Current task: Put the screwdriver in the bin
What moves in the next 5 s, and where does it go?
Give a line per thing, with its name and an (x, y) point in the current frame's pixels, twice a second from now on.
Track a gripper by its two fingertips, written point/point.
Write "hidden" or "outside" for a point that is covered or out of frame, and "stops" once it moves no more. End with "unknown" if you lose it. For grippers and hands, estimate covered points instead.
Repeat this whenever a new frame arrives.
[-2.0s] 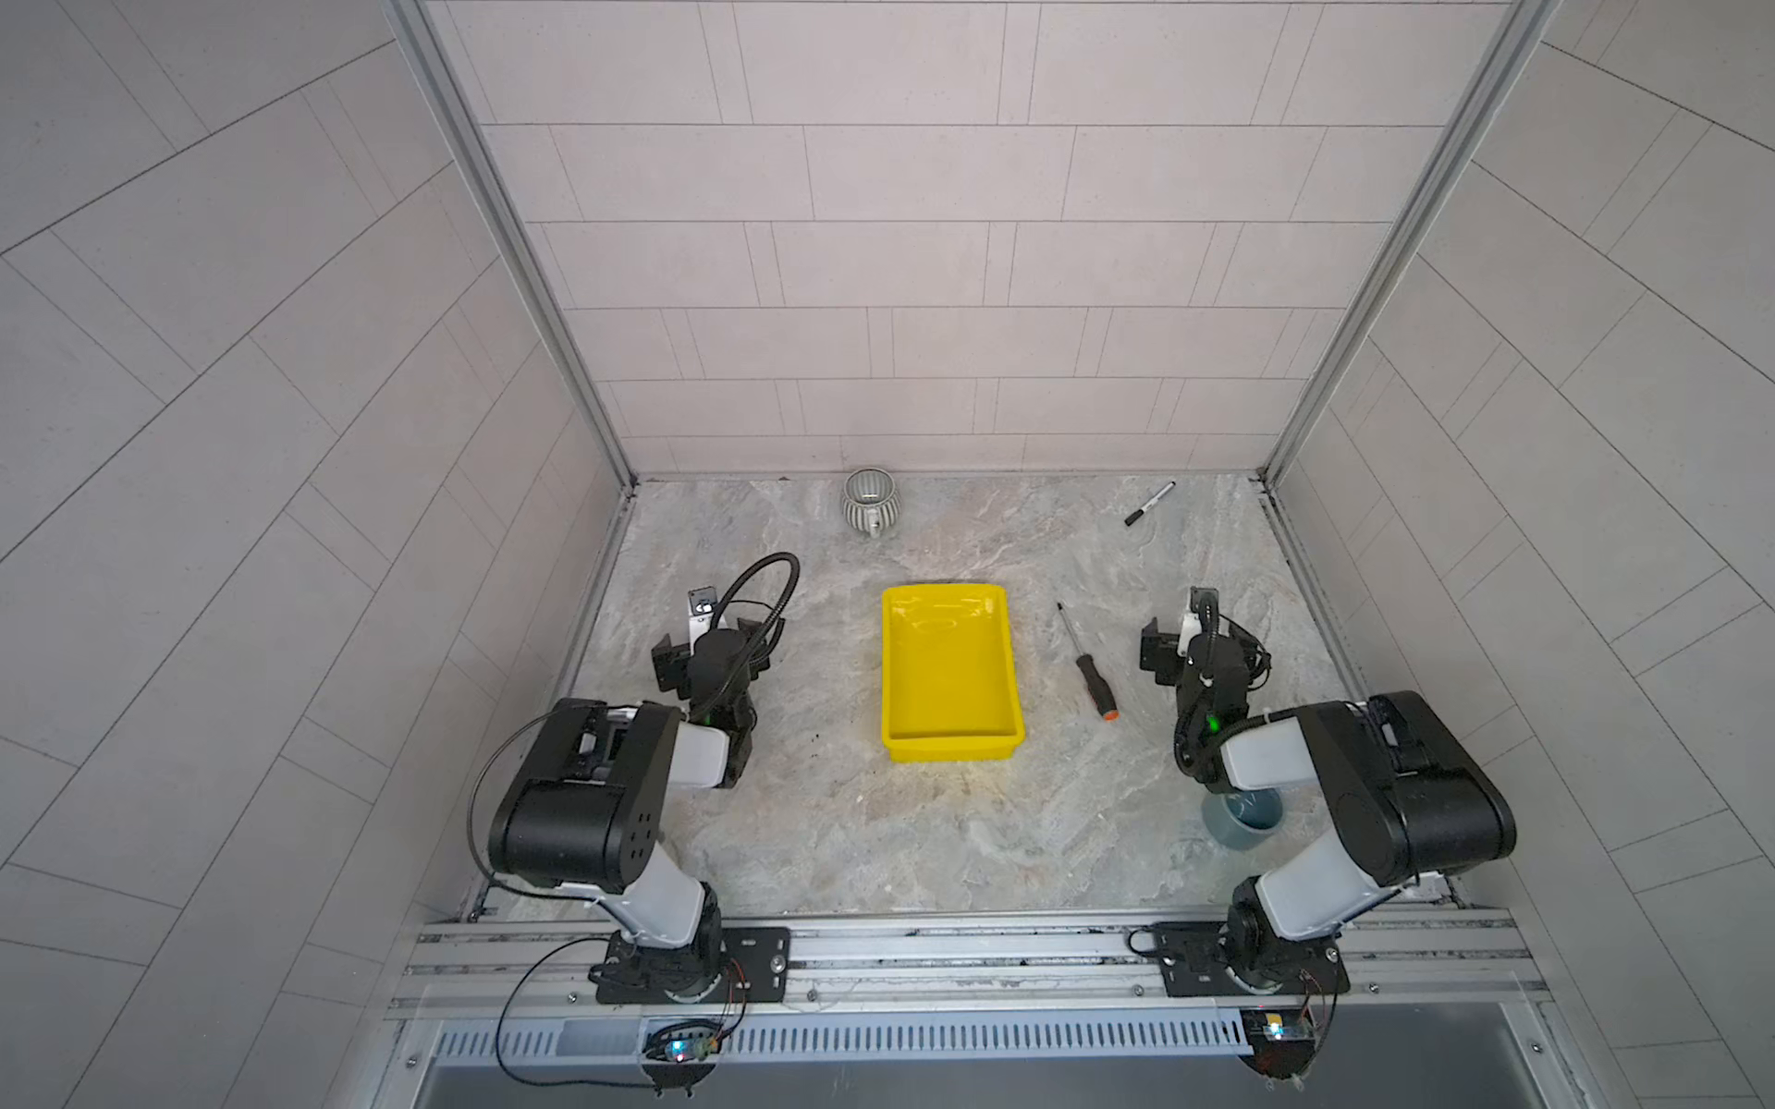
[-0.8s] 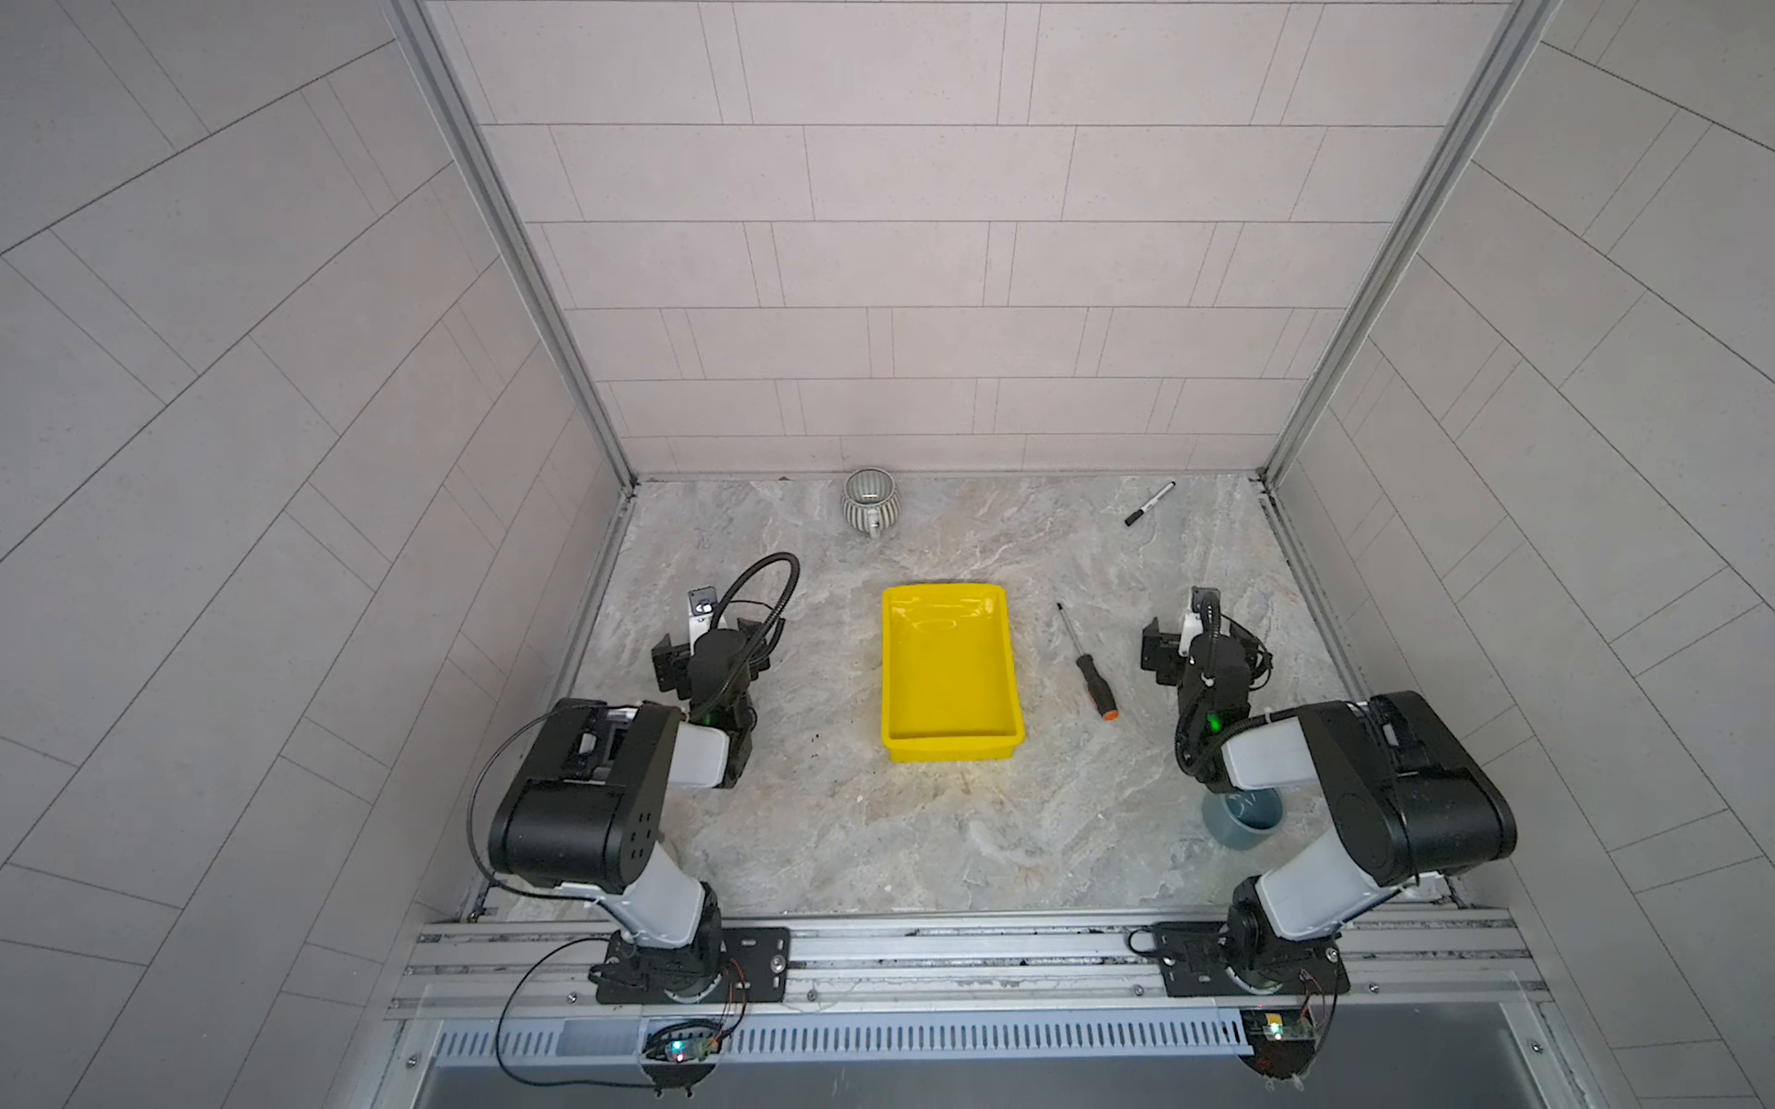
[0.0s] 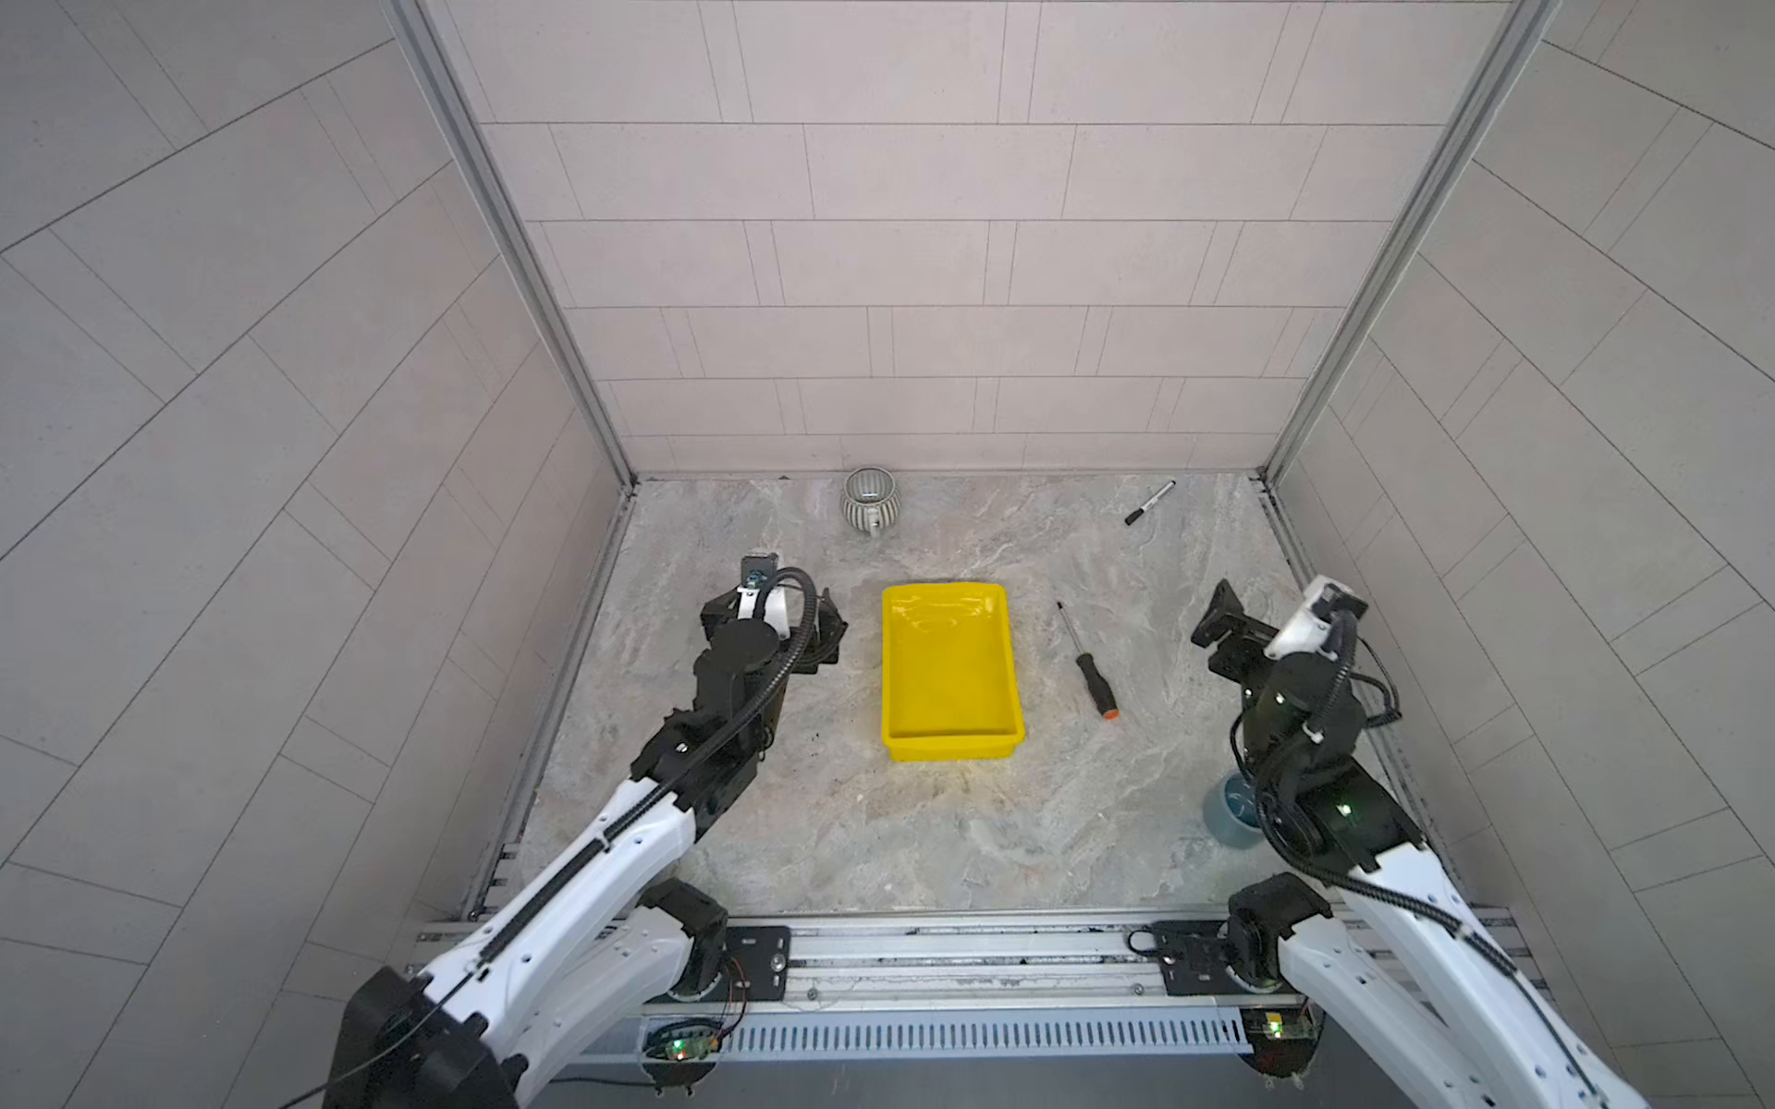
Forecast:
black and orange screwdriver: (1087, 663) (1087, 663) (1087, 663) (1087, 663) (1088, 663) (1073, 659) (979, 648) (919, 668) (903, 669) stops
left gripper: (713, 604)/(829, 596) (685, 696)/(804, 676) (677, 719)/(796, 695) (671, 735)/(790, 707) (671, 735)/(790, 707) (672, 735)/(791, 707) (673, 735)/(793, 707) (671, 735)/(790, 707) (671, 735)/(790, 707) (674, 734)/(792, 706) (695, 728)/(805, 702)
right gripper: (1220, 585)/(1326, 621) (1193, 707)/(1298, 724) (1126, 680)/(1196, 694) (1082, 664)/(1127, 676) (1082, 670)/(1121, 682) (1065, 681)/(1092, 683) (973, 690)/(995, 687) (907, 701)/(932, 696) (890, 696)/(915, 693) (893, 691)/(919, 684) (930, 651)/(967, 639)

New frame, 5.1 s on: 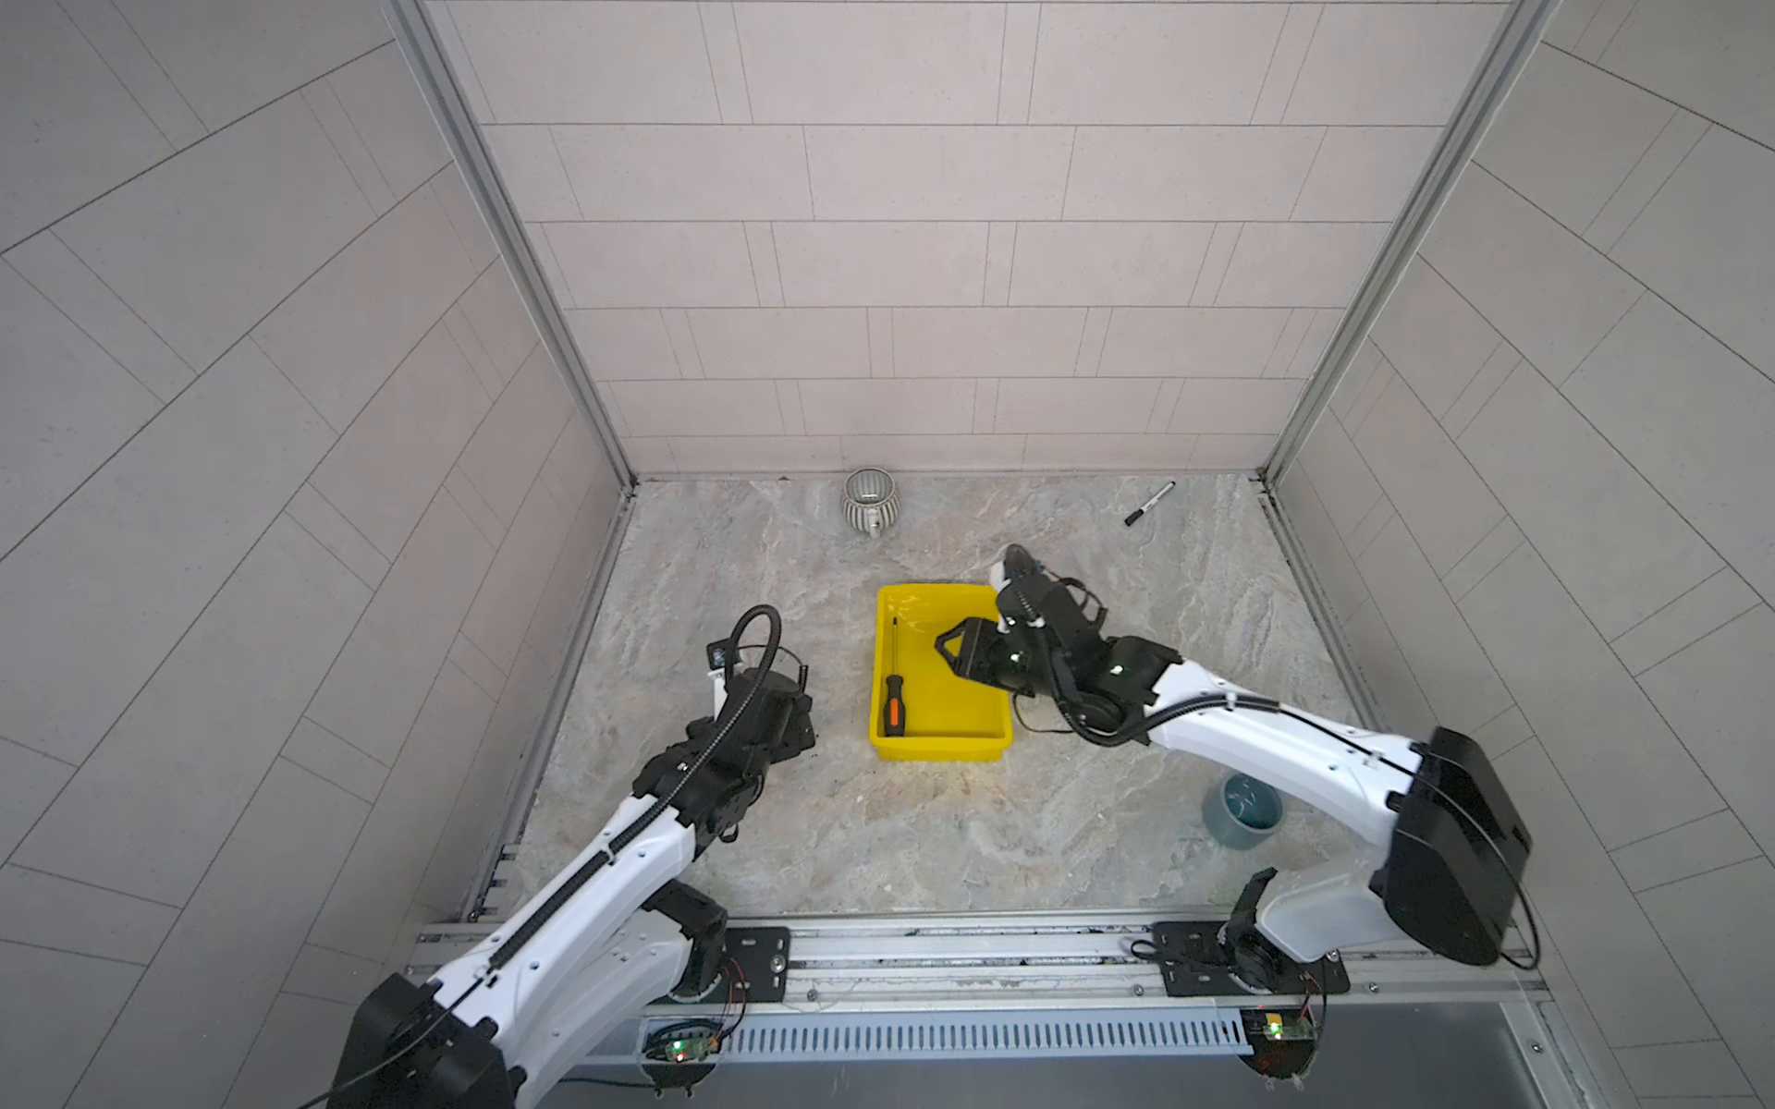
black and orange screwdriver: (896, 679) (896, 679) (900, 677) (932, 666) (964, 668) (985, 668) stops
yellow plastic bin: (940, 671) (940, 671) (945, 670) (973, 666) (981, 667) stops
left gripper: (699, 726)/(807, 701) (862, 668)/(887, 696) (905, 657)/(919, 690) (939, 643)/(951, 673) (936, 650)/(951, 681) (916, 655)/(943, 680) (823, 659)/(892, 663) (763, 695)/(863, 683) (720, 729)/(842, 706) (720, 725)/(841, 701) (732, 700)/(849, 681)
right gripper: (937, 643)/(976, 629) (1059, 668)/(1098, 652) (1045, 683)/(1081, 661) (1062, 685)/(1098, 663) (1061, 668)/(1096, 645) (1033, 632)/(1065, 604) (1092, 611)/(1116, 581) (1134, 617)/(1201, 604) (1161, 628)/(1271, 635) (1148, 633)/(1254, 648) (1145, 627)/(1254, 643)

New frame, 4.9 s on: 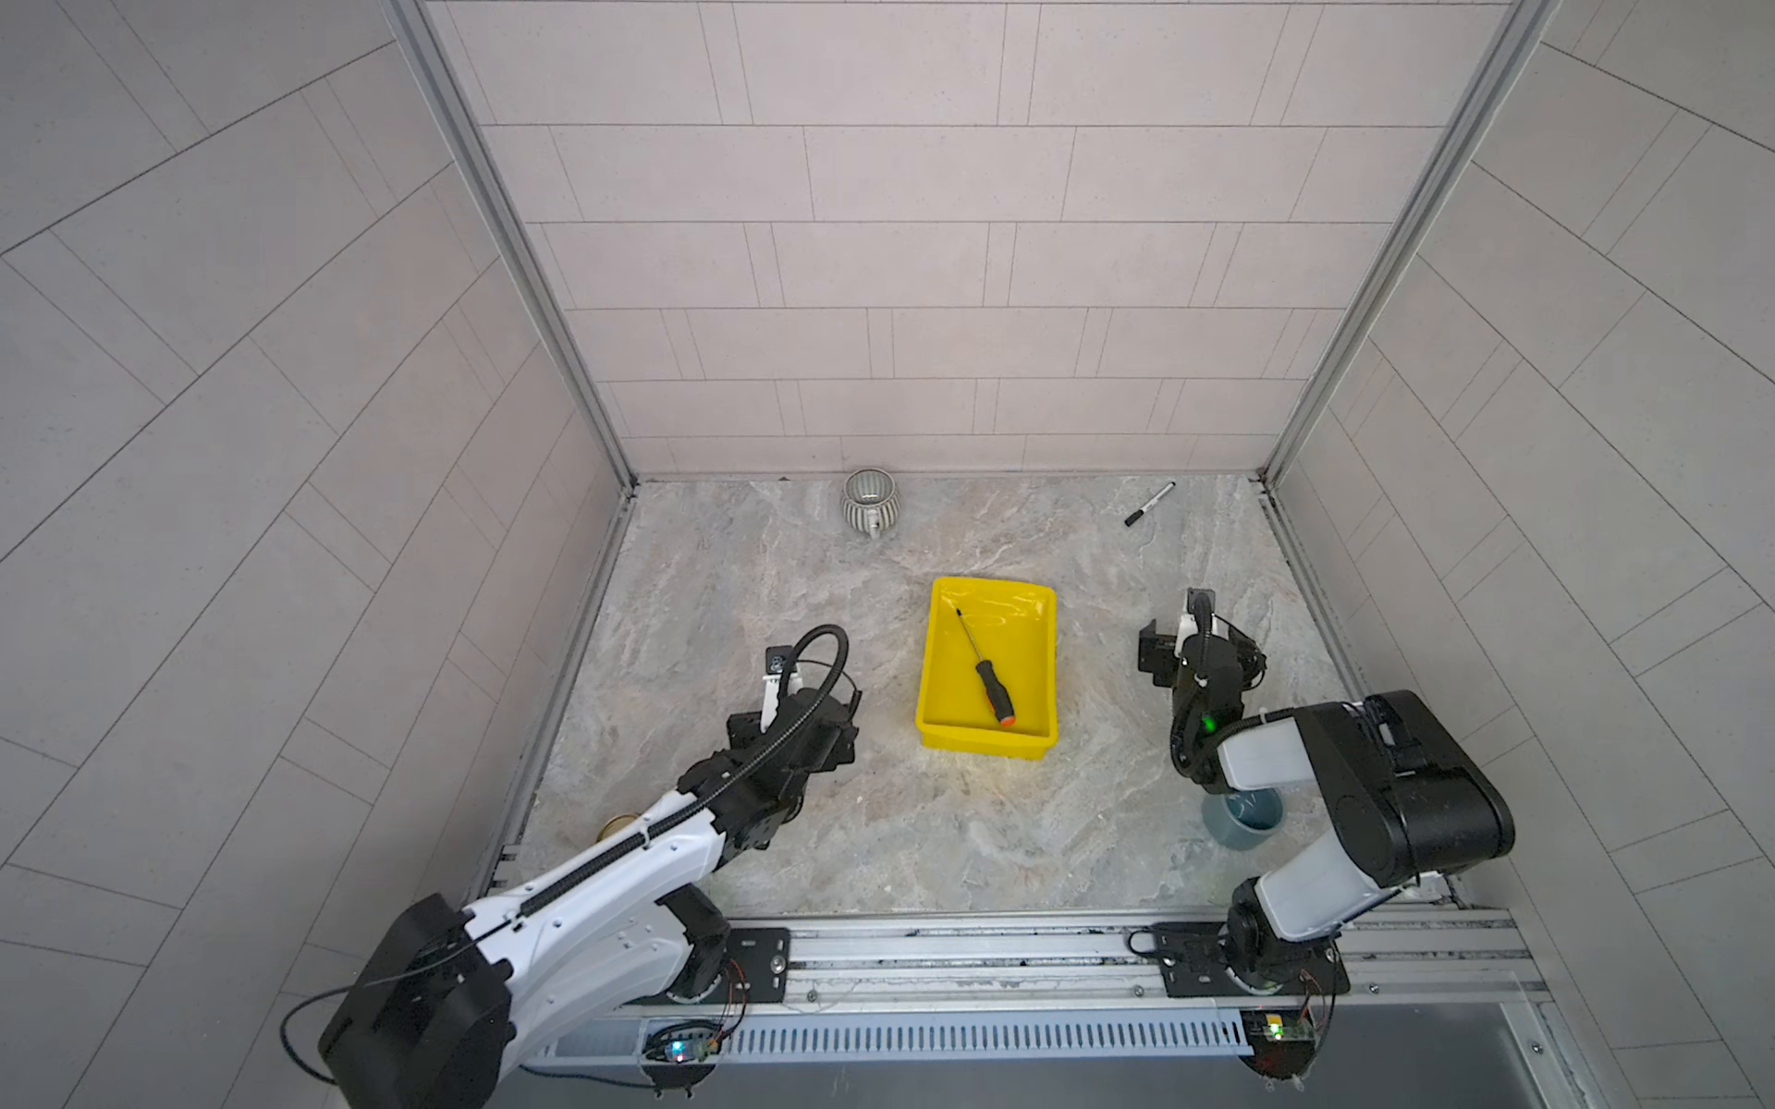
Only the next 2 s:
left gripper: (738, 721)/(854, 701) (710, 618)/(829, 599) (682, 652)/(793, 635) (657, 649)/(763, 635) (671, 668)/(782, 652)

